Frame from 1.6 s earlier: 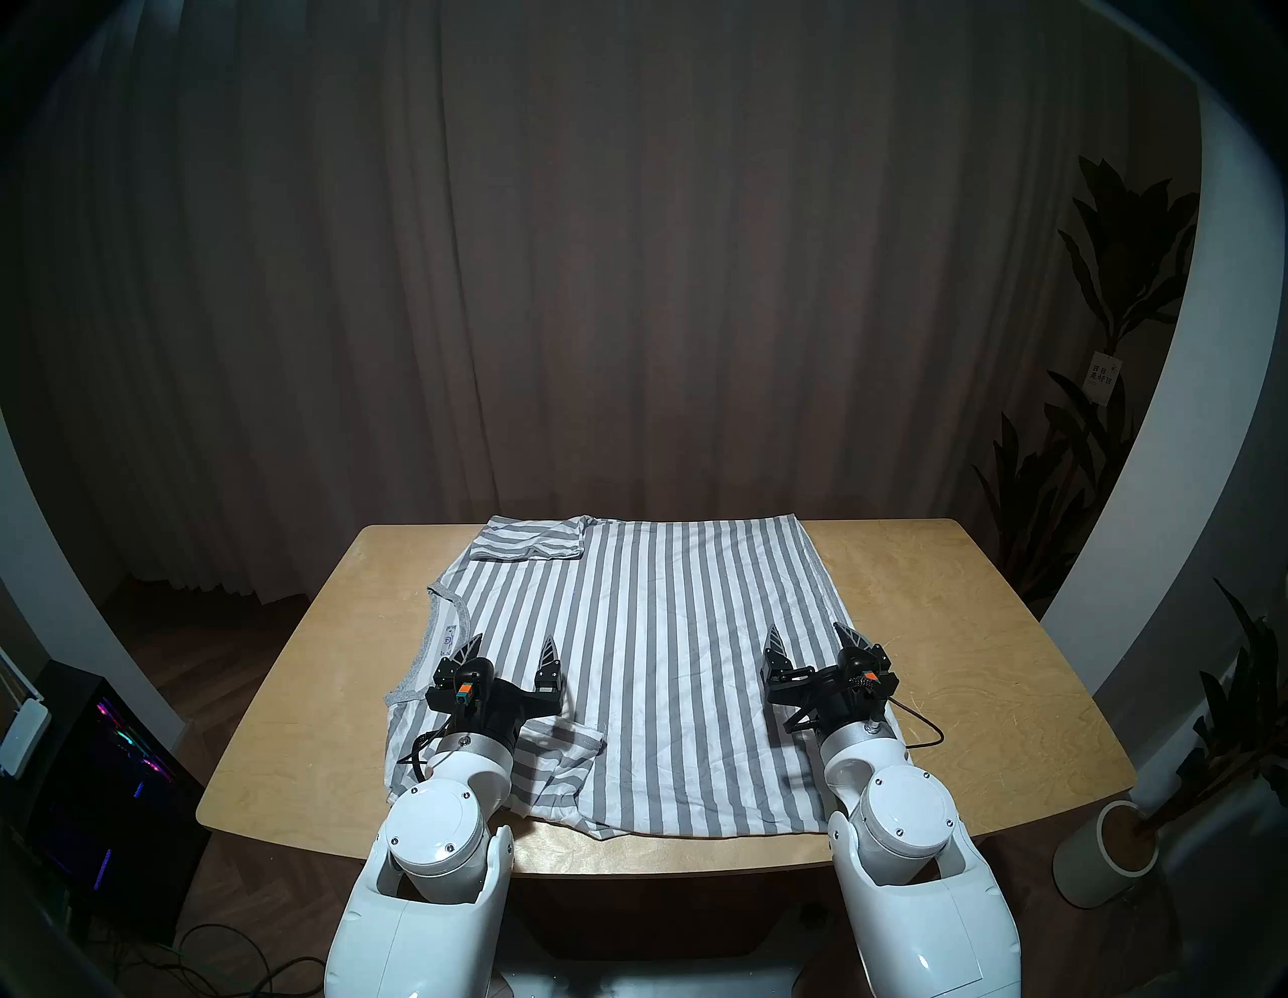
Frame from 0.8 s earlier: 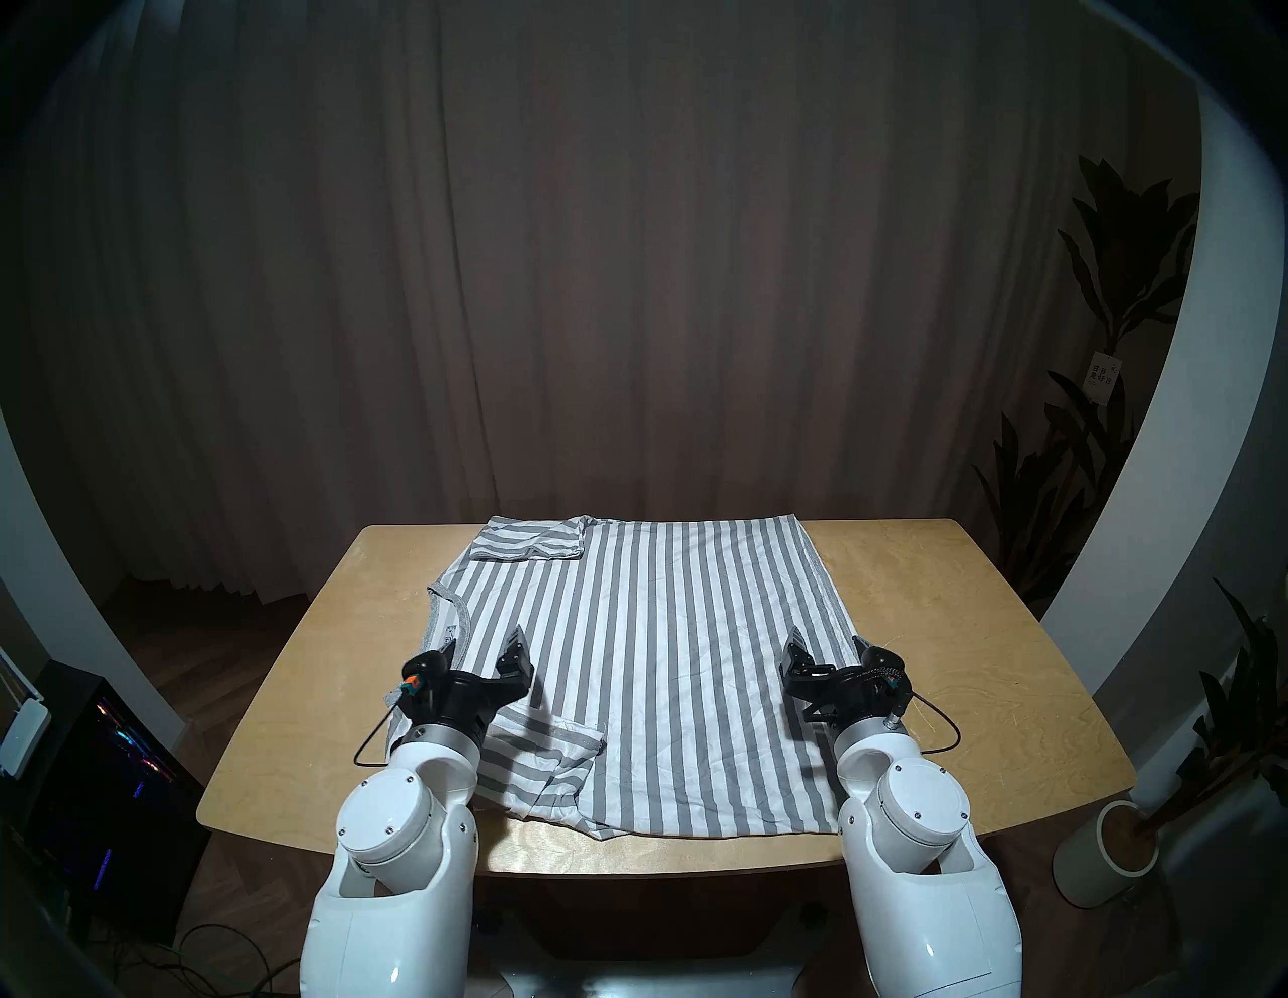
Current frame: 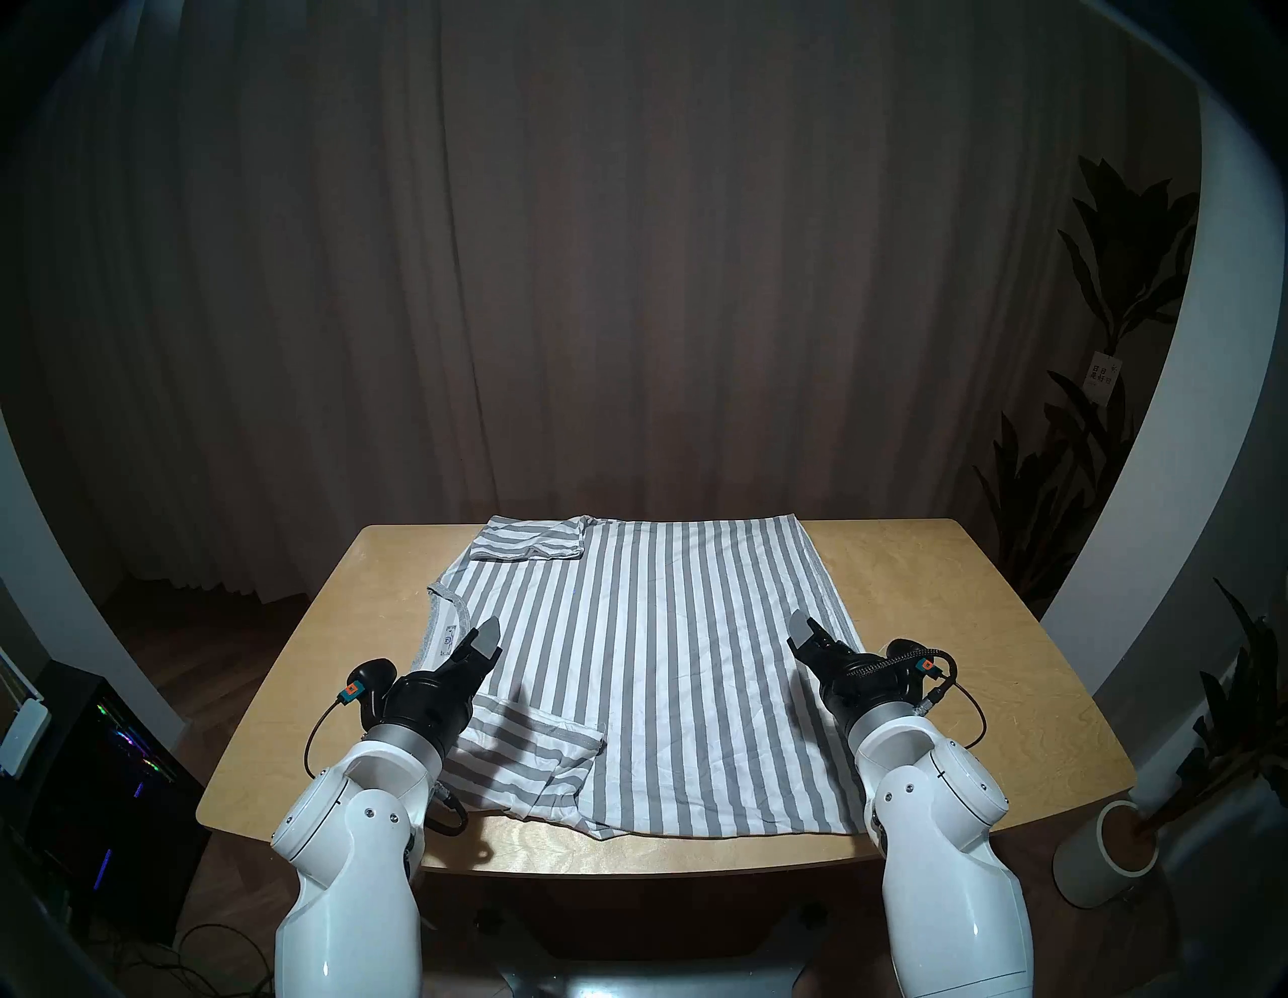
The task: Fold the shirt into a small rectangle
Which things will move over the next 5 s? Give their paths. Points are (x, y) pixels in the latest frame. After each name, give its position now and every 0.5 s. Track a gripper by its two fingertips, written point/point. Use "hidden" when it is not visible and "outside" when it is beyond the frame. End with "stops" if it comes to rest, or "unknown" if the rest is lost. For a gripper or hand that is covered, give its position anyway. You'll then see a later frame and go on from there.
robot's left gripper: (459, 658)/(494, 623) (460, 668)/(478, 626) (466, 699)/(469, 649) (456, 702)/(455, 648) (444, 734)/(434, 674) (431, 762)/(423, 694) (421, 793)/(410, 719) (455, 816)/(448, 742) (449, 832)/(445, 759) (460, 827)/(454, 754) (468, 819)/(460, 747)
robot's right gripper: (835, 642)/(796, 613) (844, 652)/(824, 612) (833, 667)/(823, 624) (844, 677)/(838, 631) (859, 703)/(874, 648) (896, 739)/(909, 676) (881, 748)/(894, 684) (896, 772)/(913, 708) (893, 795)/(909, 734) (881, 798)/(897, 735) (881, 817)/(898, 752)

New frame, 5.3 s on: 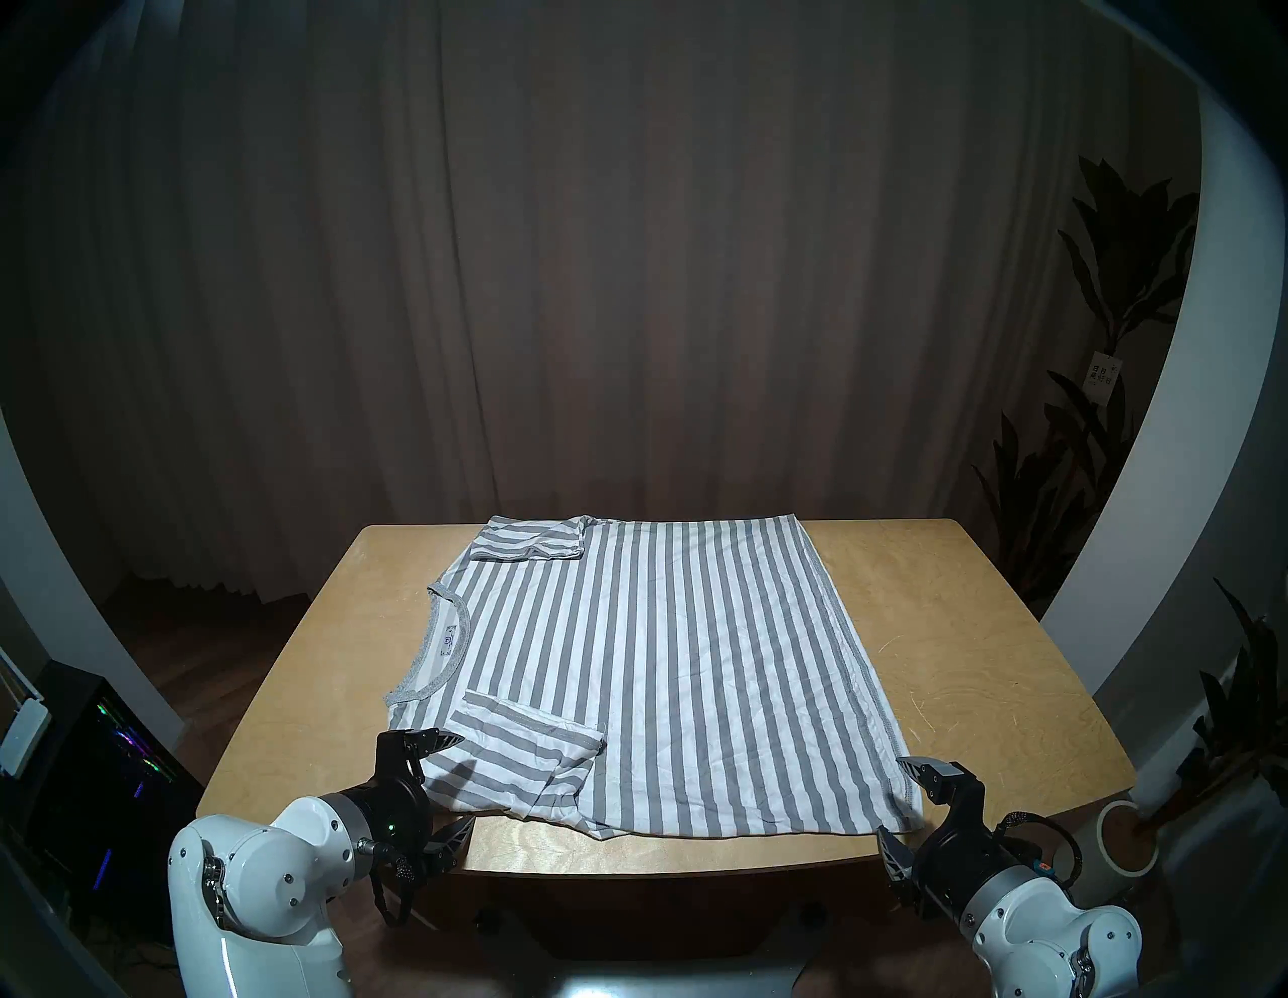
grey and white striped shirt: (652, 682) (652, 682) (652, 682) (651, 681) (649, 681) (648, 680) (646, 678) (646, 673) (646, 661) (646, 635) (648, 620)
robot's left gripper: (472, 815)/(463, 744) (478, 807)/(472, 737) (479, 809)/(476, 739) (478, 815)/(475, 746) (478, 816)/(477, 747) (479, 802)/(478, 735) (471, 792)/(471, 726) (461, 784)/(462, 750) (452, 766)/(452, 763) (457, 722)/(457, 720) (467, 667)/(467, 665)
robot's right gripper: (880, 825)/(896, 760) (884, 832)/(900, 767) (880, 829)/(894, 763) (882, 827)/(892, 761) (890, 826)/(899, 759) (875, 804)/(884, 741) (864, 794)/(873, 732) (857, 787)/(861, 760) (870, 753)/(871, 750) (887, 701)/(888, 699) (881, 652)/(881, 650)

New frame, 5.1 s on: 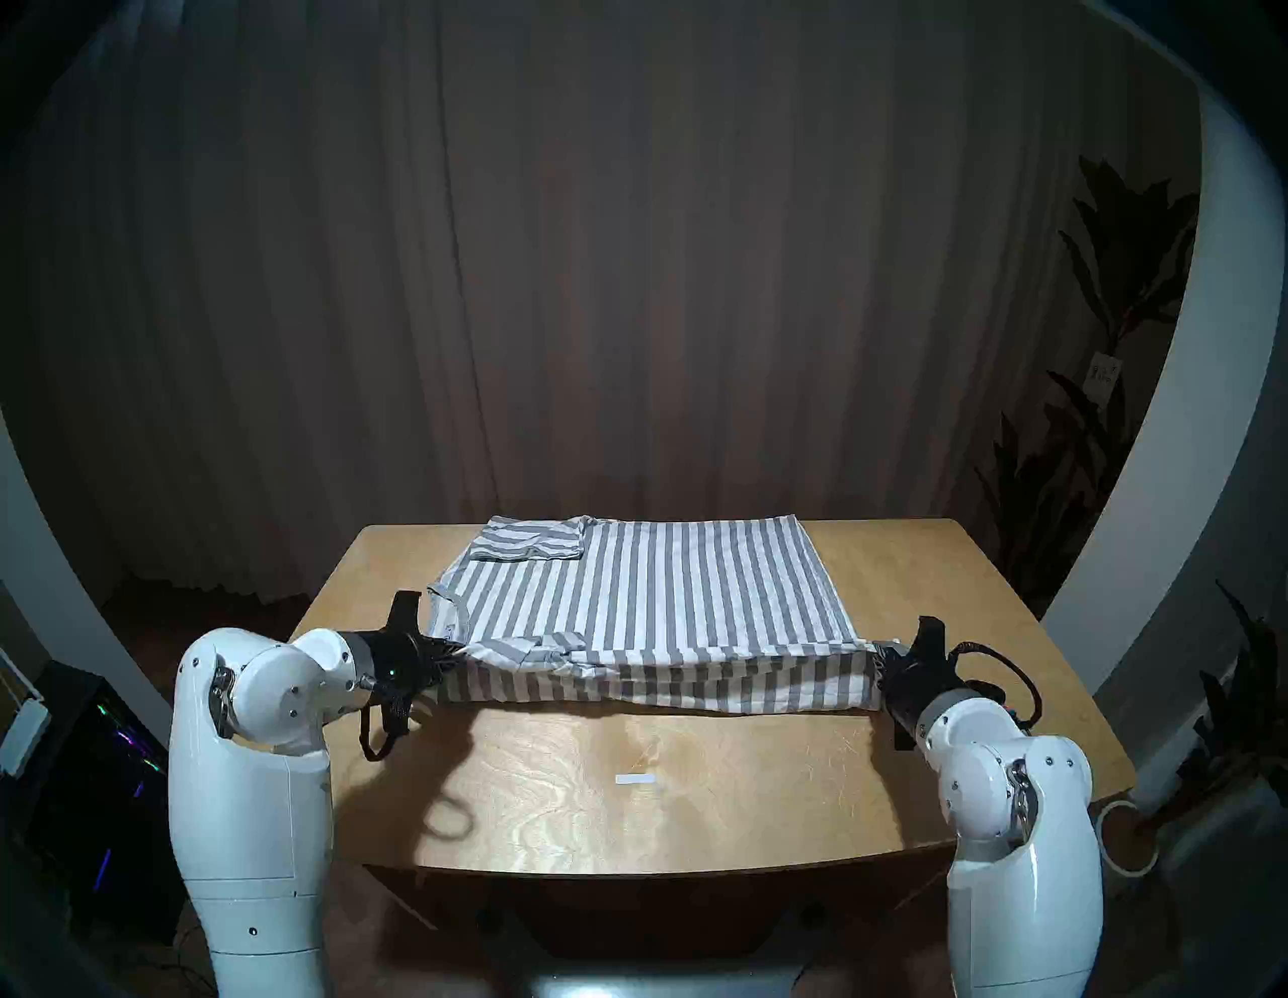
grey and white striped shirt: (648, 618) (645, 609) (644, 601) (644, 595) (647, 590) (647, 584) (646, 578) stops
robot's left gripper: (464, 656)/(465, 653) (467, 608)/(467, 606) (479, 581)/(479, 579) (501, 561)/(502, 559) (516, 538)/(516, 536) (518, 522)/(518, 520) (519, 511)/(519, 509) (517, 499)/(517, 497) (517, 496)/(517, 495) (519, 491)/(520, 490) (518, 505)/(522, 489)
robot's right gripper: (874, 646)/(875, 644) (853, 614)/(854, 612) (845, 578)/(845, 576) (844, 552)/(844, 550) (847, 533)/(847, 531) (845, 529)/(846, 528) (838, 520)/(838, 518) (832, 507)/(833, 506) (827, 495)/(827, 494) (820, 500)/(820, 499) (820, 504)/(820, 502)

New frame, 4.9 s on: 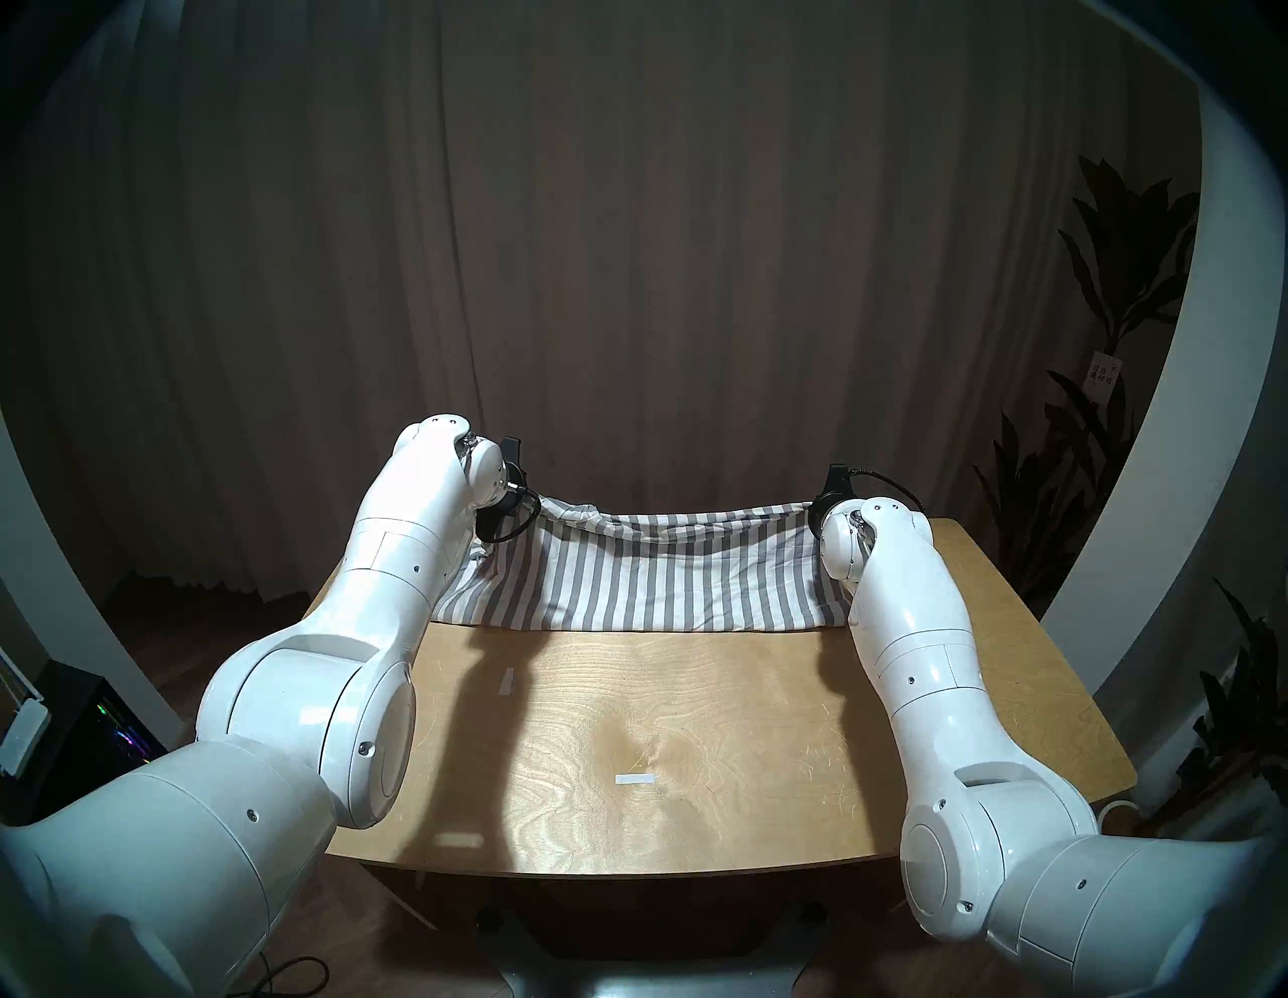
robot's left gripper: (519, 504)/(524, 487) (508, 519)/(522, 472) (506, 504)/(520, 457) (508, 494)/(523, 448) (493, 483)/(510, 437) (478, 460)/(496, 414) (480, 464)/(499, 420) (453, 446)/(468, 401) (383, 443)/(395, 398) (351, 459)/(360, 413) (332, 482)/(340, 436)
robot's right gripper: (819, 504)/(819, 502) (825, 526)/(830, 477) (826, 522)/(832, 474) (814, 533)/(819, 485) (800, 543)/(804, 496) (782, 550)/(785, 502) (758, 548)/(761, 500) (751, 564)/(755, 517) (739, 574)/(743, 528) (731, 559)/(734, 514) (726, 554)/(728, 509)

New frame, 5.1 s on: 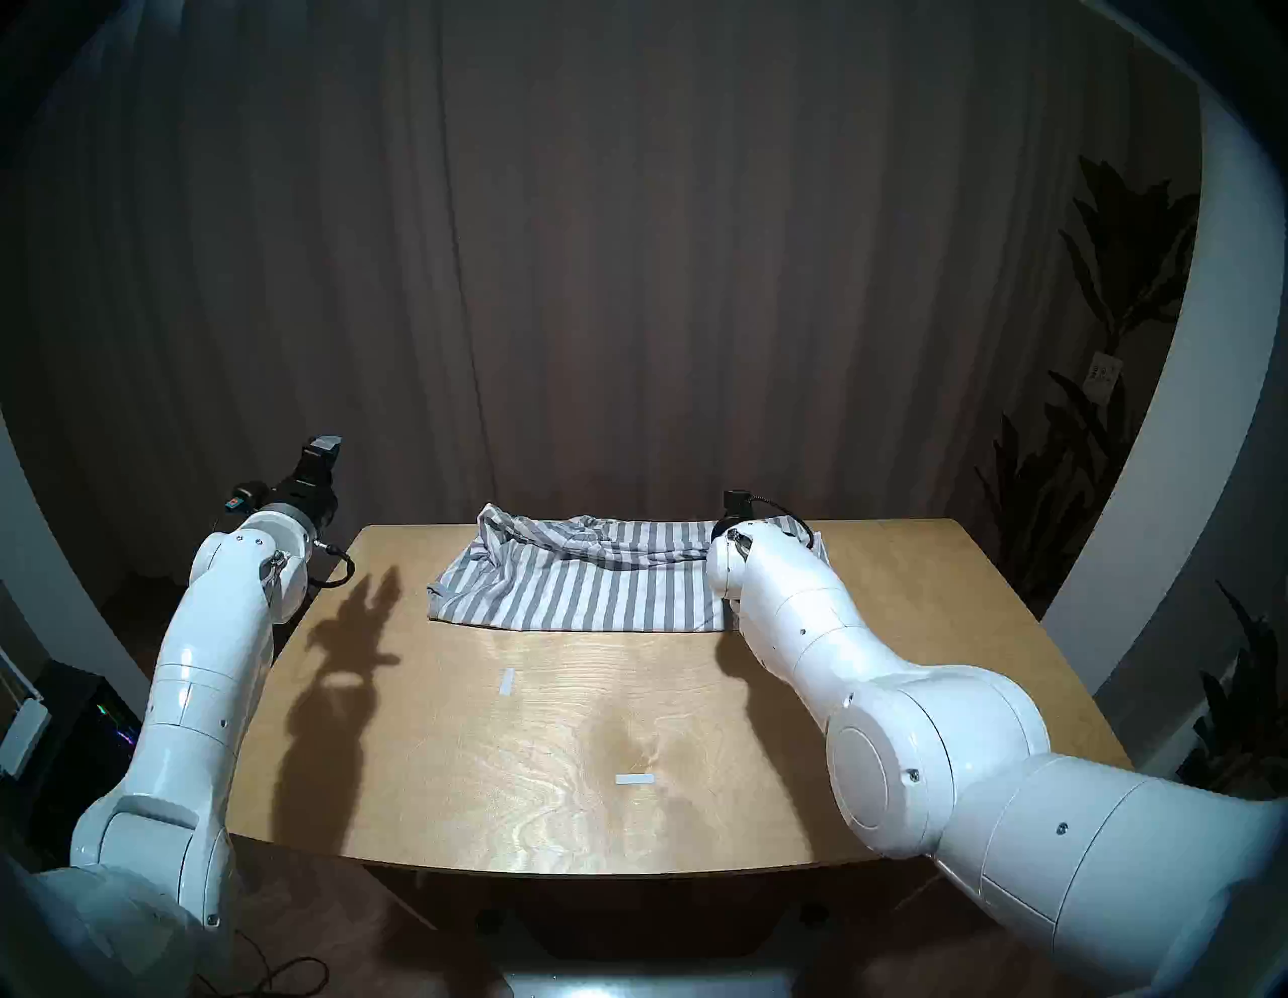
robot's left gripper: (330, 485)/(338, 440) (325, 498)/(332, 452) (327, 521)/(334, 476) (330, 531)/(336, 485) (330, 532)/(336, 486) (334, 533)/(340, 487) (371, 545)/(381, 499) (411, 582)/(417, 533) (463, 620)/(469, 570) (473, 634)/(478, 584) (467, 631)/(471, 580)
robot's right gripper: (726, 549)/(729, 504) (731, 507)/(736, 462) (743, 500)/(745, 454) (743, 493)/(742, 447) (745, 519)/(738, 474) (776, 506)/(766, 461) (809, 521)/(794, 477) (824, 496)/(812, 452) (831, 515)/(823, 470) (834, 532)/(825, 489) (843, 523)/(824, 484)

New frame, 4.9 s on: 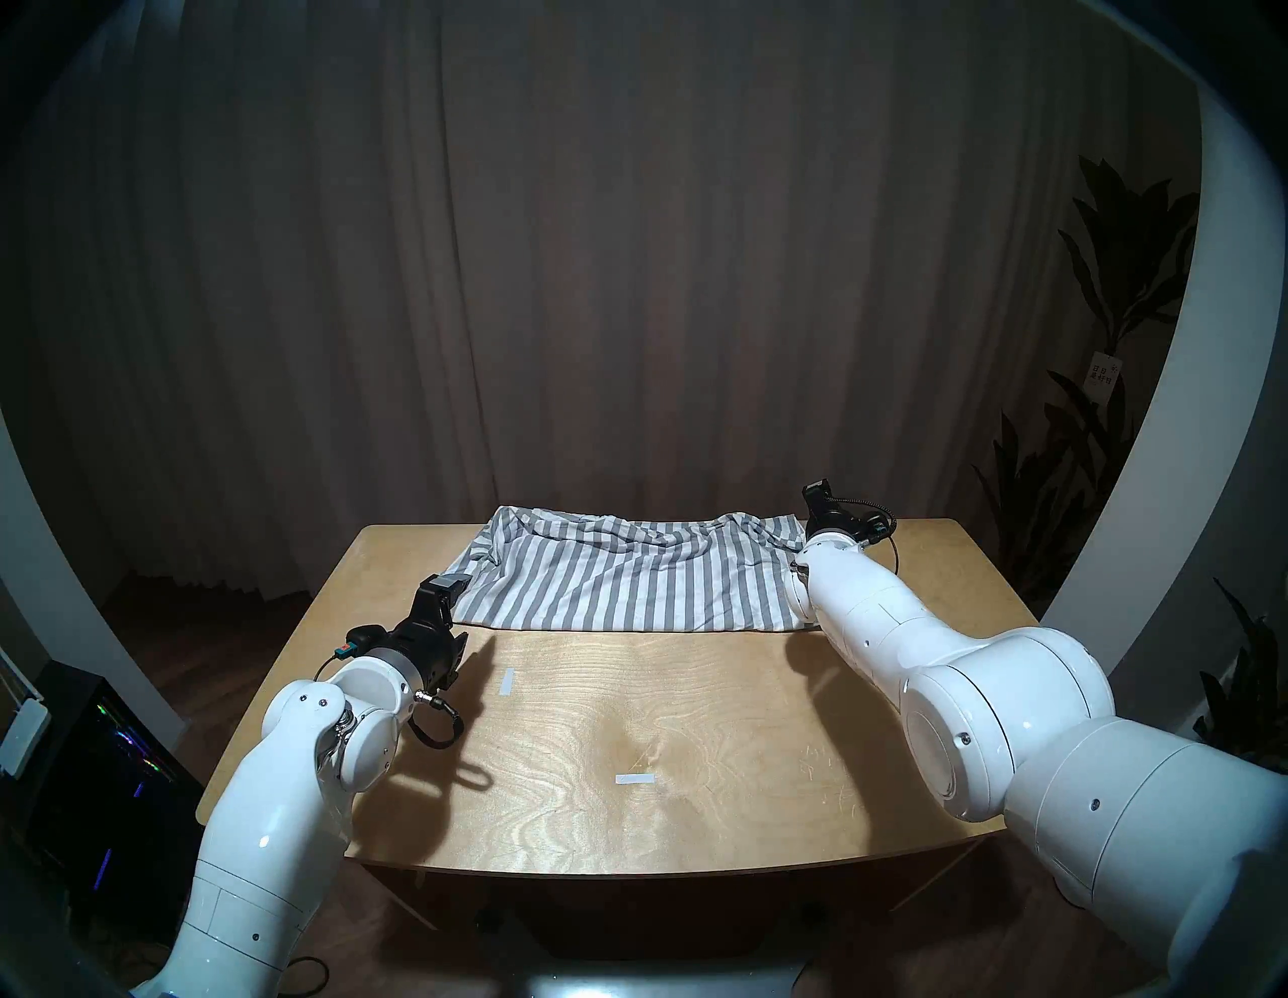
robot's left gripper: (468, 631)/(472, 581) (463, 625)/(465, 574) (456, 620)/(459, 569) (455, 634)/(462, 583) (454, 642)/(464, 591) (442, 642)/(454, 592) (435, 637)/(448, 587) (435, 630)/(448, 581) (444, 623)/(456, 574) (451, 618)/(463, 570) (455, 616)/(468, 569)
robot's right gripper: (840, 525)/(823, 485) (849, 515)/(822, 481) (843, 500)/(808, 476) (836, 496)/(796, 480) (826, 498)/(785, 491) (818, 501)/(776, 501) (809, 503)/(767, 510) (800, 502)/(760, 516) (791, 501)/(753, 520) (784, 499)/(747, 521) (776, 497)/(741, 523)

